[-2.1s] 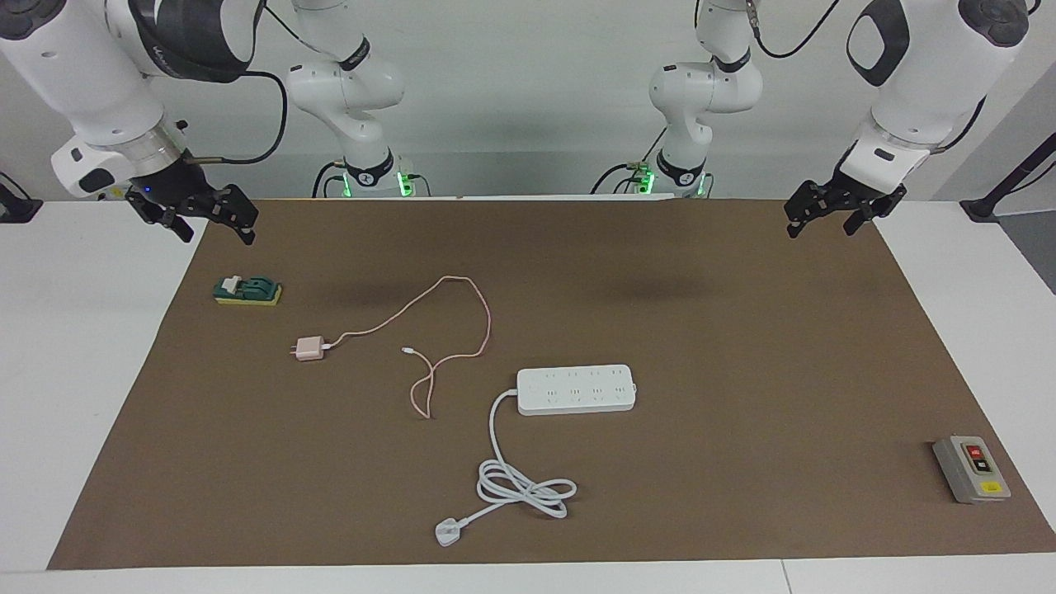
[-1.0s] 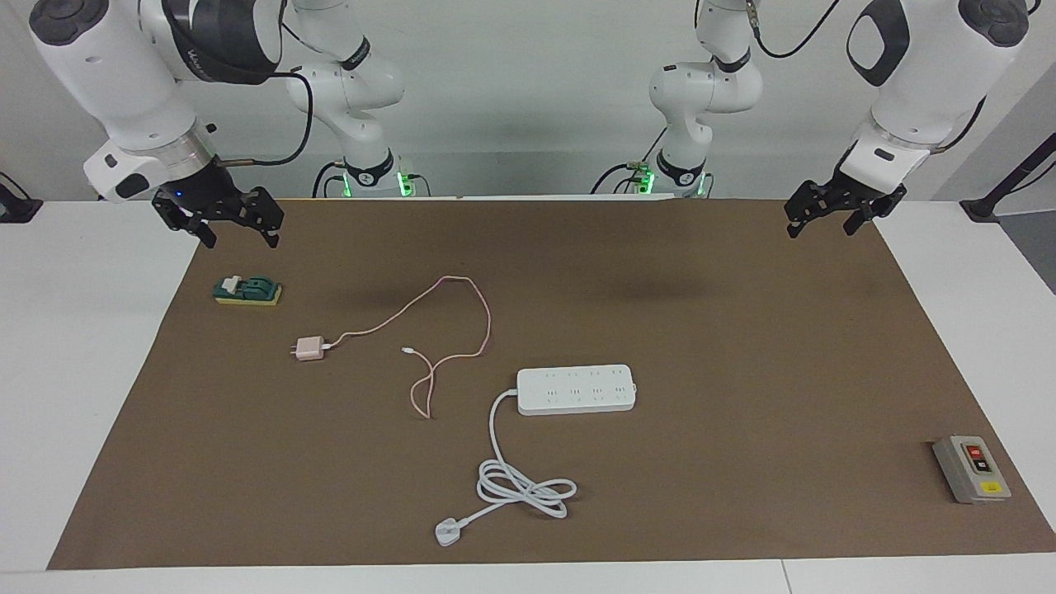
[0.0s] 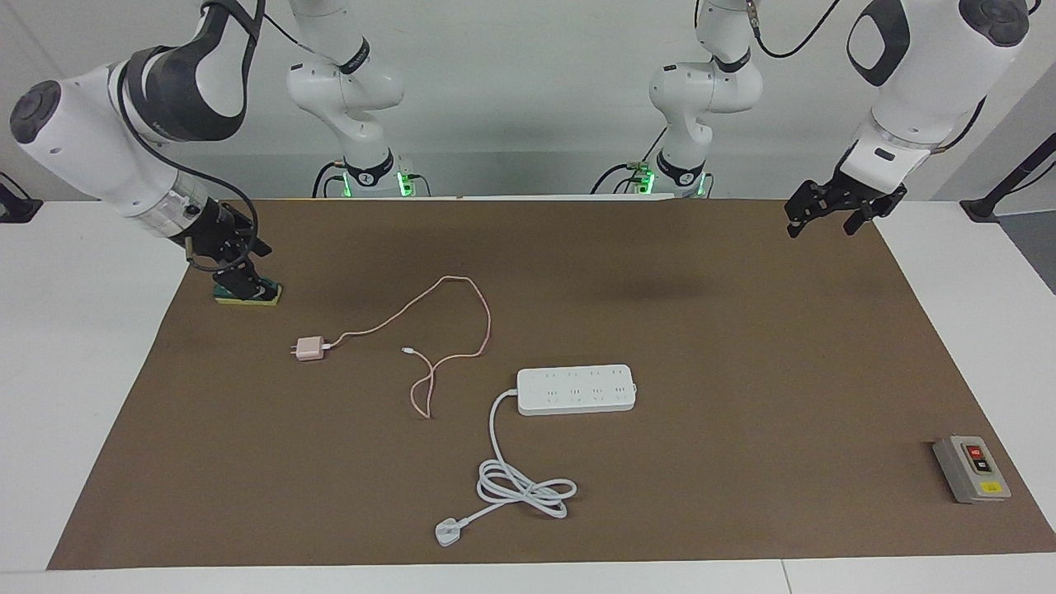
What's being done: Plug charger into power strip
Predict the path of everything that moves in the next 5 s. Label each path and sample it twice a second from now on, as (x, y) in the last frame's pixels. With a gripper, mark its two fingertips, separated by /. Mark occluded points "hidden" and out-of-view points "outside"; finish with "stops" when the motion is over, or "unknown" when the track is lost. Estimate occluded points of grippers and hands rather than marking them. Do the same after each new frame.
pink charger with cable: (309, 348) (309, 348) (309, 348) (309, 348) (309, 348) (309, 348) (309, 348) (309, 348) (310, 346) (313, 343) (335, 335)
robot's left gripper: (794, 232)/(846, 229) (793, 228)/(845, 226) (753, 213)/(798, 221) (704, 210)/(736, 226) (661, 209)/(674, 237) (608, 225)/(614, 255) (589, 242)/(588, 274) (583, 260)/(575, 290) (584, 266)/(576, 297) (576, 276)/(572, 305) (572, 276)/(569, 305)
robot's right gripper: (267, 255)/(272, 295) (283, 283)/(286, 325) (290, 310)/(297, 349) (294, 327)/(302, 364) (301, 331)/(301, 369) (311, 330)/(309, 368) (311, 326)/(309, 364) (310, 323)/(307, 361) (312, 329)/(309, 358) (316, 336)/(314, 356) (339, 328)/(336, 349)

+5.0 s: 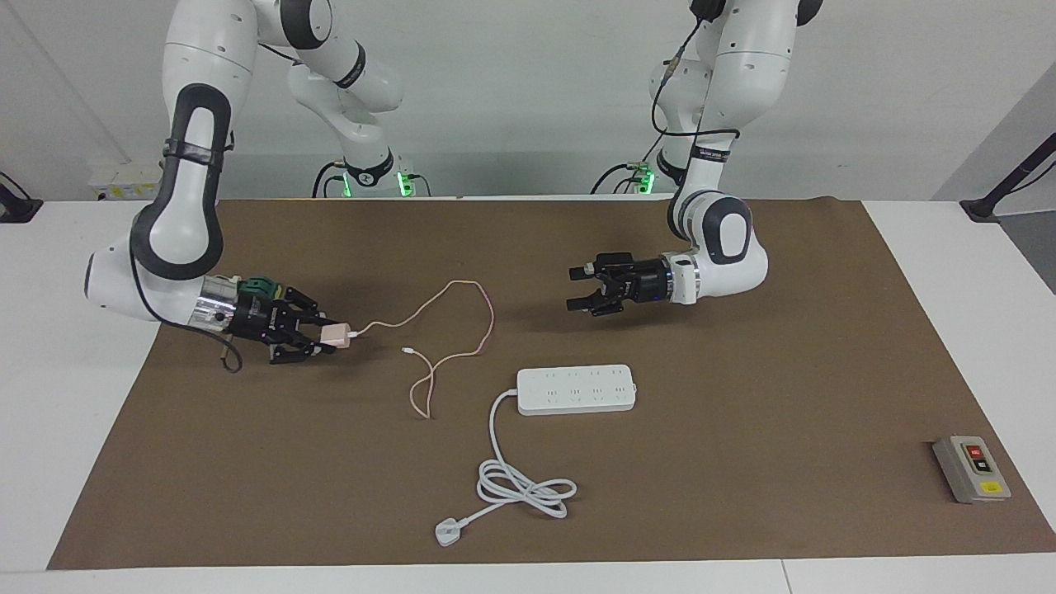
pink charger with cable: (335, 335) (391, 321) (444, 313) (486, 309) (505, 310) (517, 306) stops
robot's left gripper: (572, 276)/(569, 305) (564, 276)/(561, 306) (559, 280)/(558, 311) (542, 284)/(541, 315) (538, 289)/(539, 320) (532, 293)/(536, 324) (527, 292)/(531, 323) stops
robot's right gripper: (339, 328)/(336, 349) (394, 314)/(392, 336) (445, 307)/(443, 330) (488, 301)/(486, 323) (506, 303)/(504, 325) (519, 298)/(516, 319) (519, 289)/(517, 310) stops

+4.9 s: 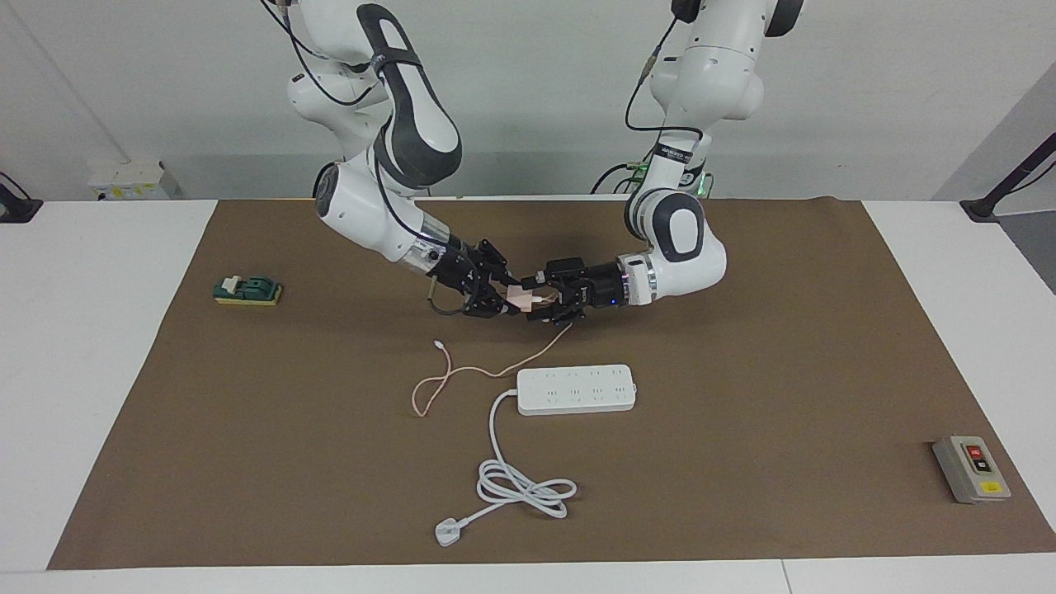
pink charger with cable: (520, 299) (519, 299) (518, 301) (516, 302) (516, 302) (516, 301) (516, 301) (521, 299) (569, 304) (662, 304) (731, 271)
robot's left gripper: (525, 286)/(529, 316) (524, 284)/(527, 314) (523, 283)/(527, 313) (523, 280)/(527, 311) (520, 282)/(524, 308) (517, 292)/(519, 303) (517, 292)/(519, 303) (521, 289)/(522, 300) (567, 294)/(569, 305) (659, 298)/(665, 305) (725, 256)/(737, 259)
robot's right gripper: (520, 290)/(517, 311) (520, 290)/(517, 311) (518, 293)/(515, 314) (517, 294)/(515, 315) (517, 294)/(514, 315) (517, 293)/(514, 314) (517, 293)/(514, 314) (514, 280)/(508, 322) (504, 276)/(500, 317) (430, 279)/(436, 315) (309, 269)/(337, 292)

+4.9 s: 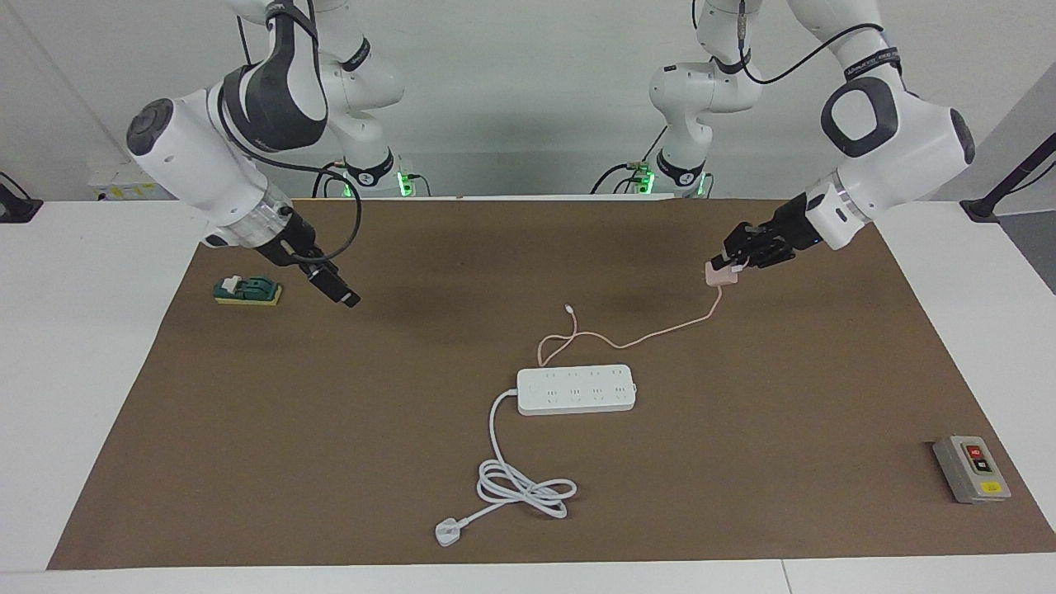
pink charger with cable: (721, 274) (760, 262) (791, 265) (807, 267) (815, 268) (823, 269) (814, 269) (767, 256) (732, 262) (711, 297) (688, 336)
robot's left gripper: (714, 267)/(725, 271) (754, 254)/(766, 254) (790, 257)/(804, 255) (796, 260)/(811, 258) (805, 264)/(815, 256) (827, 271)/(832, 259) (810, 274)/(807, 260) (764, 258)/(760, 244) (733, 266)/(730, 251) (700, 319)/(696, 304) (681, 358)/(676, 342)
robot's right gripper: (336, 275)/(356, 302) (278, 262)/(323, 275) (248, 251)/(298, 263) (229, 249)/(284, 252) (237, 247)/(290, 245) (231, 255)/(283, 254) (224, 255)/(277, 254) (217, 253)/(271, 253) (213, 250)/(268, 250) stops

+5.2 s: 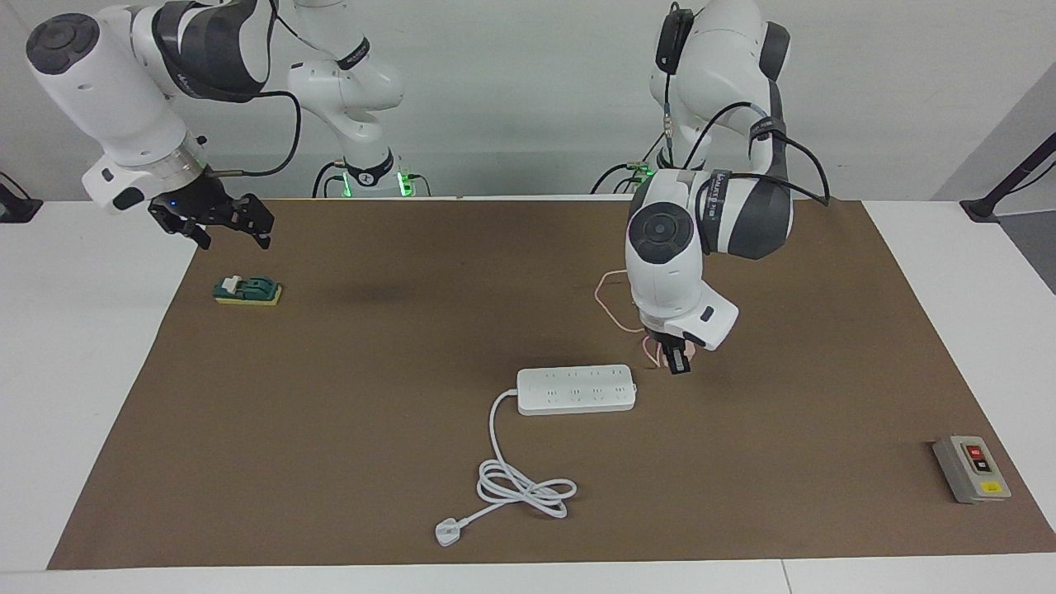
pink charger with cable: (678, 353) (655, 361) (632, 357) (628, 356) (625, 356) (623, 357) stops
robot's left gripper: (675, 362)/(671, 346) (639, 372)/(635, 357) (629, 367)/(625, 352) (625, 367)/(622, 353) (620, 366)/(617, 352) stops

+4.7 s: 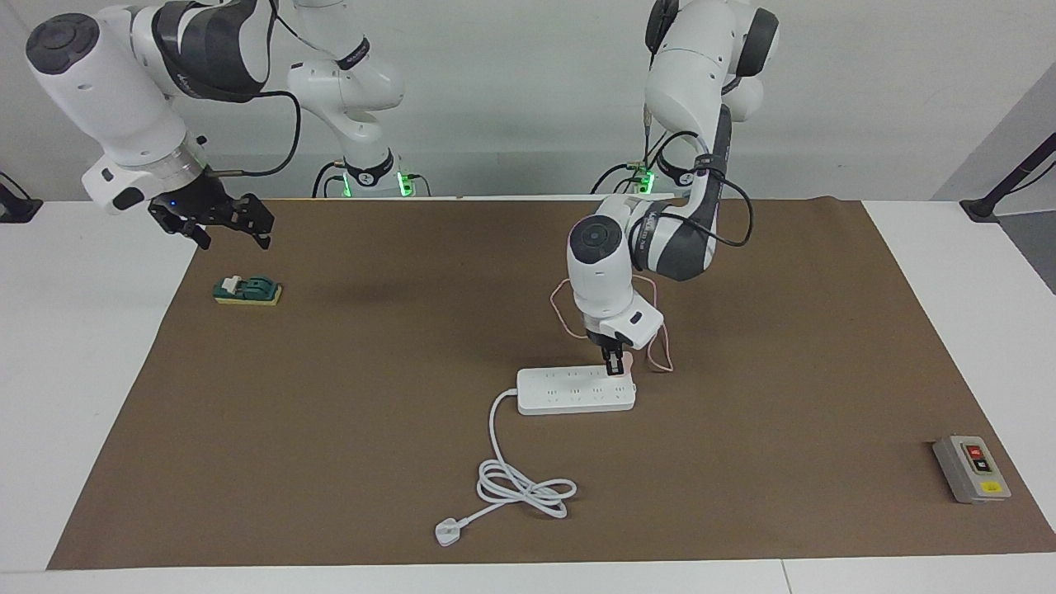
robot's left gripper: (615, 371)/(612, 357) (614, 372)/(611, 358) (614, 372)/(611, 359) (615, 379)/(613, 351) (633, 363)/(629, 330) (668, 341)/(669, 304) (752, 288)/(770, 256) (819, 241)/(856, 222) (853, 187)/(897, 174) (836, 188)/(885, 177) (818, 195)/(868, 188)

